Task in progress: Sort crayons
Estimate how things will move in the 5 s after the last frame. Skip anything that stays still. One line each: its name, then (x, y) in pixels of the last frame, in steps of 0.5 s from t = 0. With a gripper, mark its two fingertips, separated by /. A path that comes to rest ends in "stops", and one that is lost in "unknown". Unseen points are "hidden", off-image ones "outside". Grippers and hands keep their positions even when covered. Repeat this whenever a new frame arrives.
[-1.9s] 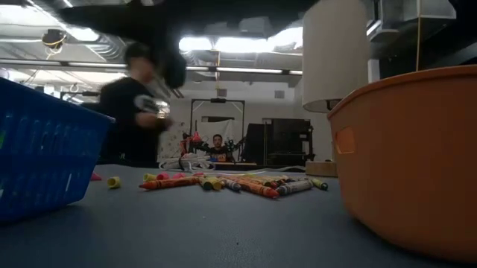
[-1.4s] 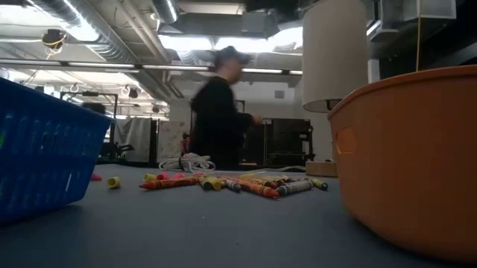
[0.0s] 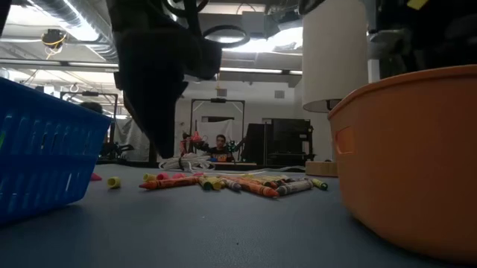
orange crayon: (170, 183) (170, 183) (171, 183) (176, 183) (179, 182) (160, 131) (75, 77) hidden hidden hidden hidden
yellow-green crayon: (317, 183) (317, 183) (317, 183) (322, 183) (334, 184) stops
gray crayon: (295, 187) (295, 187) (295, 187) (302, 187) (328, 190) (335, 191) stops
green crayon: (205, 182) (205, 182) (206, 182) (223, 184) (235, 186) stops
red-orange crayon: (257, 188) (257, 188) (257, 188) (271, 190) (283, 191) stops
gray crayon: (230, 184) (230, 184) (230, 184) (245, 185) (257, 187) stops
black crayon: (285, 182) (285, 182) (285, 182) (294, 183) (310, 186) stops
robot's left gripper: (164, 158)/(167, 158) (174, 157)/(178, 157) (170, 184)/(175, 186) (169, 189)/(172, 191) (170, 189)/(171, 189) (158, 132)/(158, 132) (65, 72)/(65, 72) outside outside outside outside
robot's right gripper: (415, 112)/(408, 109) (413, 125)/(406, 123) (410, 124)/(403, 122) (409, 124)/(402, 121) (403, 121)/(397, 120) (393, 116)/(387, 116) (379, 110)/(375, 110) (376, 108)/(372, 109) (339, 85)/(341, 88) (339, 85)/(341, 88) (332, 80)/(336, 84)

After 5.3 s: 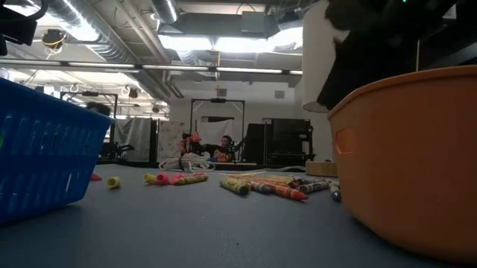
yellow-green crayon: (337, 184) (337, 184) (337, 184) (337, 184) (340, 183) (347, 174) (366, 119) (423, 32) (435, 12) hidden hidden
robot's right gripper: (320, 98)/(326, 101) (321, 162)/(329, 162) (329, 183)/(337, 181) (330, 184)/(339, 183) (333, 183)/(335, 183) (335, 168)/(336, 167) (333, 114)/(333, 114) (446, 4)/(441, 10) outside outside outside/(430, 11)

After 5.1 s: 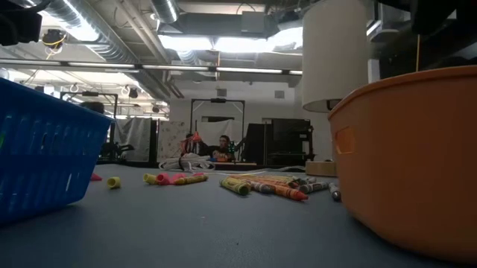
yellow crayon: (190, 179) (190, 179) (190, 179) (190, 179) (190, 179) (190, 179) (194, 180) (197, 180) (197, 176) (209, 140) (238, 87)
robot's left gripper: outside outside (87, 74)/(90, 71) (165, 85)/(170, 81) (186, 124)/(192, 123) (194, 159)/(201, 159) (194, 182)/(201, 183) (195, 189)/(201, 190) (197, 188)/(198, 188) (207, 145)/(208, 145) (244, 84)/(244, 83)
robot's right gripper: outside/(428, 13) outside/(427, 15) outside/(425, 15) outside/(425, 15) outside/(426, 16) outside/(417, 19) outside/(417, 19) outside/(414, 19) (454, 41)/(421, 53) (364, 38)/(352, 38) (305, 7)/(296, 10)

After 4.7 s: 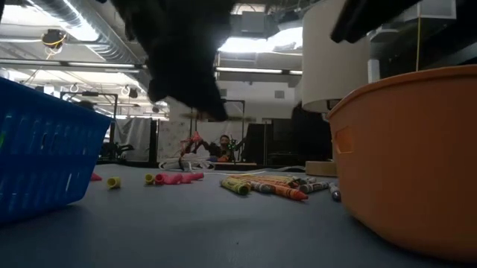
yellow crayon: (218, 118) (248, 70) (263, 38) (265, 24) (265, 24) (265, 23) (265, 22) hidden hidden hidden hidden
robot's left gripper: (222, 118)/(222, 118) (250, 74)/(251, 72) (269, 43)/(270, 40) (277, 23)/(278, 20) (277, 24)/(277, 20) (274, 29)/(274, 26) (270, 26)/(271, 22) (265, 37)/(267, 13) (253, 53)/(254, 31) (251, 58)/(252, 38) (250, 60)/(251, 40)
robot's right gripper: (346, 28)/(335, 29) (294, 7)/(284, 11) (295, 14)/(283, 19) (296, 15)/(288, 19) (293, 16)/(291, 17) (293, 17)/(291, 18) (297, 15)/(294, 17) (345, 59)/(342, 59) (426, 77)/(424, 76) outside outside

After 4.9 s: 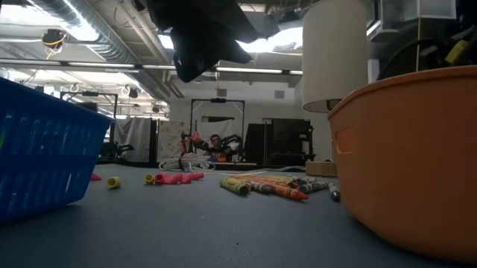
gray crayon: (335, 191) (335, 191) (335, 191) (335, 191) (335, 191) (337, 191) (338, 191) (339, 191) (309, 160) (230, 85) (126, 34)
robot's left gripper: (251, 59)/(252, 39) (250, 60)/(251, 40) (238, 70)/(238, 52) (223, 84)/(219, 70) (220, 86)/(215, 72) (207, 80)/(199, 64) (207, 81)/(199, 64) (206, 79)/(199, 62) (165, 25)/(157, 9) (125, 26)/(115, 18) (120, 46)/(112, 42)
robot's right gripper: outside outside outside (445, 84)/(444, 83) (368, 80)/(358, 81) (335, 142)/(320, 140) (351, 187)/(333, 184) (350, 191)/(342, 190) (324, 164)/(321, 163) (223, 56)/(222, 57) (121, 12)/(122, 14)

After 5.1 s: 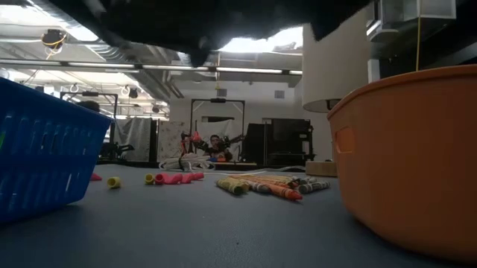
gray crayon: (101, 31) (75, 39) (75, 39) hidden hidden hidden hidden hidden hidden hidden hidden
red-orange crayon: (280, 191) (278, 191) (278, 191) (278, 191) (278, 191) (278, 191) (278, 191) (278, 191) (282, 191) (297, 191) (297, 191)
gray crayon: (255, 187) (253, 187) (253, 187) (253, 187) (253, 187) (253, 187) (253, 187) (253, 187) (256, 187) (268, 188) (268, 188)
robot's left gripper: (125, 49)/(118, 46) (141, 61)/(138, 59) (143, 63)/(140, 61) (144, 62)/(141, 60) (163, 47)/(162, 42) (211, 12)/(204, 1) (242, 123)/(232, 120) (235, 166)/(226, 167) (231, 175)/(221, 177) (225, 190)/(215, 193) (224, 190)/(215, 193)
robot's right gripper: (101, 9)/(102, 12) (70, 23)/(72, 26) (69, 21)/(72, 27) (65, 11)/(77, 39) outside/(191, 5) outside (338, 41)/(331, 48) stops

